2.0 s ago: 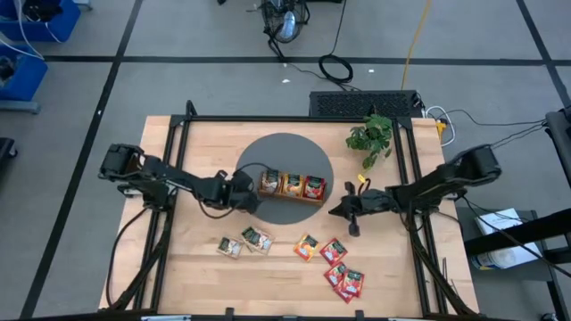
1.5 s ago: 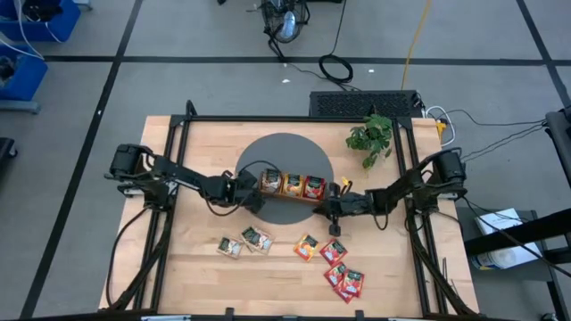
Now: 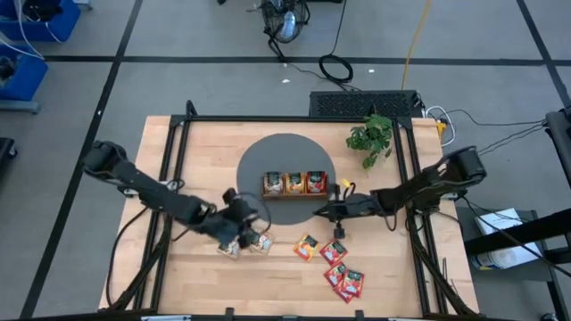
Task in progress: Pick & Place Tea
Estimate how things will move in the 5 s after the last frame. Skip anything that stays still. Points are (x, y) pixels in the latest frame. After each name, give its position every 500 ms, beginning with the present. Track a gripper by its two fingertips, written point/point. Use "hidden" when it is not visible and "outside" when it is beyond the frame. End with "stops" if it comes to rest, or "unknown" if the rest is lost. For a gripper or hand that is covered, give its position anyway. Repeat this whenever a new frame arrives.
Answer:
robot's left gripper: (260, 211)/(262, 216) (265, 227)/(266, 232) (263, 225)/(263, 230) (266, 216)/(266, 221) (268, 215)/(268, 221) (285, 237)/(284, 243) (319, 276)/(316, 282) (337, 290)/(334, 295) (341, 294)/(337, 299) (339, 276)/(336, 281) (334, 267)/(332, 272)
robot's right gripper: (313, 213)/(313, 213) (315, 217)/(315, 217) (315, 217)/(315, 217) (316, 218)/(316, 218) (320, 221)/(320, 221) (354, 258)/(354, 258) (365, 277)/(365, 273) (363, 277)/(365, 271) (361, 278)/(362, 273) (357, 282)/(358, 276) (349, 274)/(349, 268)

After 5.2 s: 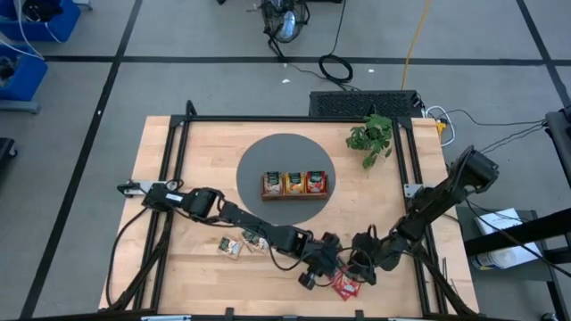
red tea packet: (351, 282) (350, 282) (348, 282) hidden hidden hidden (335, 259) stops
red tea packet: (344, 287) (344, 287) (344, 287) hidden hidden hidden (332, 263) stops
robot's left gripper: (334, 266)/(332, 271) (339, 279)/(336, 284) (336, 277)/(333, 281) (329, 271)/(326, 276) (327, 272)/(324, 277) (330, 269)/(327, 274) (325, 266)/(322, 270) stops
robot's right gripper: (347, 272)/(348, 265) (363, 291)/(362, 285) (361, 300)/(361, 299) (343, 285)/(343, 285) (332, 272)/(332, 271) (331, 272)/(331, 272) (327, 261)/(327, 261) (334, 256)/(335, 253) (337, 254)/(339, 248) (334, 255)/(336, 250) (334, 255)/(334, 255)

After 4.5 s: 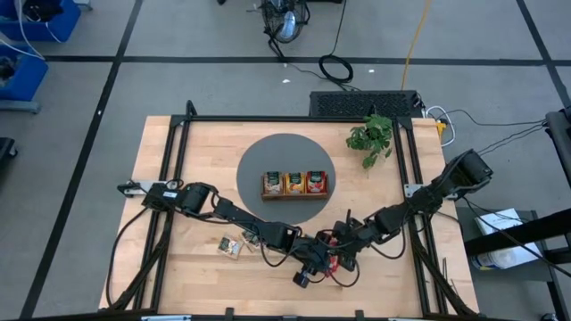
red tea packet: (332, 257) (332, 256) (328, 255) (325, 254) (327, 231) (321, 196) (316, 183) stops
robot's left gripper: (325, 264)/(323, 269) (325, 264)/(323, 269) (324, 263)/(321, 268) (306, 264)/(303, 268) (291, 250)/(290, 255) (281, 252)/(281, 258) (281, 254)/(280, 260) (281, 254)/(280, 260) (281, 253)/(280, 259) (264, 249)/(265, 254) (252, 242)/(253, 247)
robot's right gripper: (334, 255)/(336, 250) (334, 255)/(334, 255) (334, 256)/(334, 256) (333, 259)/(333, 259) (336, 236)/(336, 236) (329, 179)/(329, 179) (323, 177)/(323, 177) (321, 179)/(321, 179) (316, 179)/(317, 173) (309, 199)/(309, 192) (293, 229)/(293, 228)

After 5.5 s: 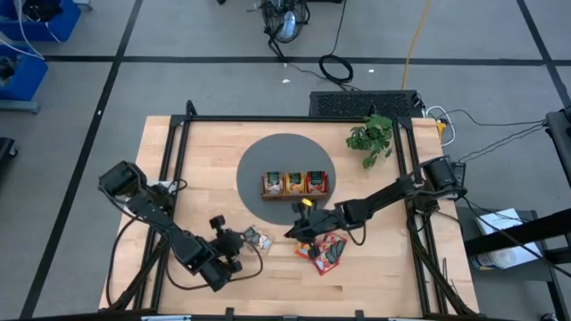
robot's left gripper: (244, 234)/(246, 239) (245, 224)/(248, 228) (246, 219)/(249, 223) (250, 228)/(259, 240) (248, 228)/(260, 241) (253, 234)/(261, 245) (258, 237)/(259, 238) (263, 239)/(263, 239) (265, 241)/(265, 241) (270, 245)/(270, 245) (275, 240)/(275, 240)
robot's right gripper: (284, 235)/(284, 235) (271, 245)/(271, 245) (276, 244)/(276, 244) (274, 251)/(274, 250) (268, 250)/(268, 250) (264, 245)/(264, 245) (265, 245)/(265, 245) (277, 249)/(277, 248) (278, 237)/(276, 227) (279, 246)/(273, 233) (277, 240)/(272, 228)

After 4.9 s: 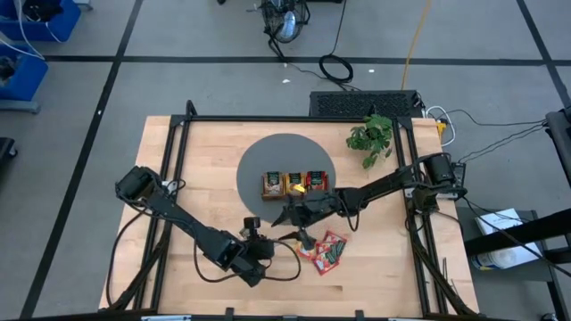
green and white tea packet: hidden hidden hidden hidden (294, 184) (293, 183) (293, 183) (284, 184) (272, 186) stops
robot's left gripper: (273, 241)/(273, 242) (280, 237)/(280, 237) (279, 236)/(279, 236) (274, 235)/(275, 239) (250, 237)/(252, 244) (256, 229)/(256, 230) (257, 230)/(258, 231) stops
robot's right gripper: (276, 239)/(272, 227) (278, 239)/(274, 228) (277, 237)/(276, 235) (276, 235)/(276, 235) (280, 204)/(280, 204) (297, 182)/(297, 182) (294, 177)/(294, 177) (285, 185)/(285, 185) (273, 185)/(273, 185) stops

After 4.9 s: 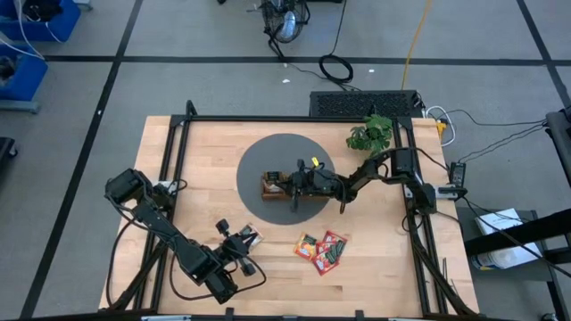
orange tea packet: (306, 246) (306, 246) (306, 246) (306, 246) (306, 246) (309, 244) (311, 241) (309, 239) stops
robot's left gripper: (258, 233)/(258, 233) (258, 232)/(259, 234) (259, 230)/(259, 232) (265, 238)/(266, 240) (294, 254)/(294, 256) (306, 259)/(305, 261) (300, 249)/(300, 251) (296, 246)/(296, 247) stops
robot's right gripper: (274, 181)/(274, 181) (274, 185)/(275, 180) (273, 185)/(275, 175) (298, 208)/(298, 195) (322, 242)/(319, 232) (318, 234)/(317, 228) (318, 238)/(317, 233) (314, 227)/(314, 222) (316, 234)/(315, 226) (314, 235)/(313, 229) (311, 232)/(311, 232)

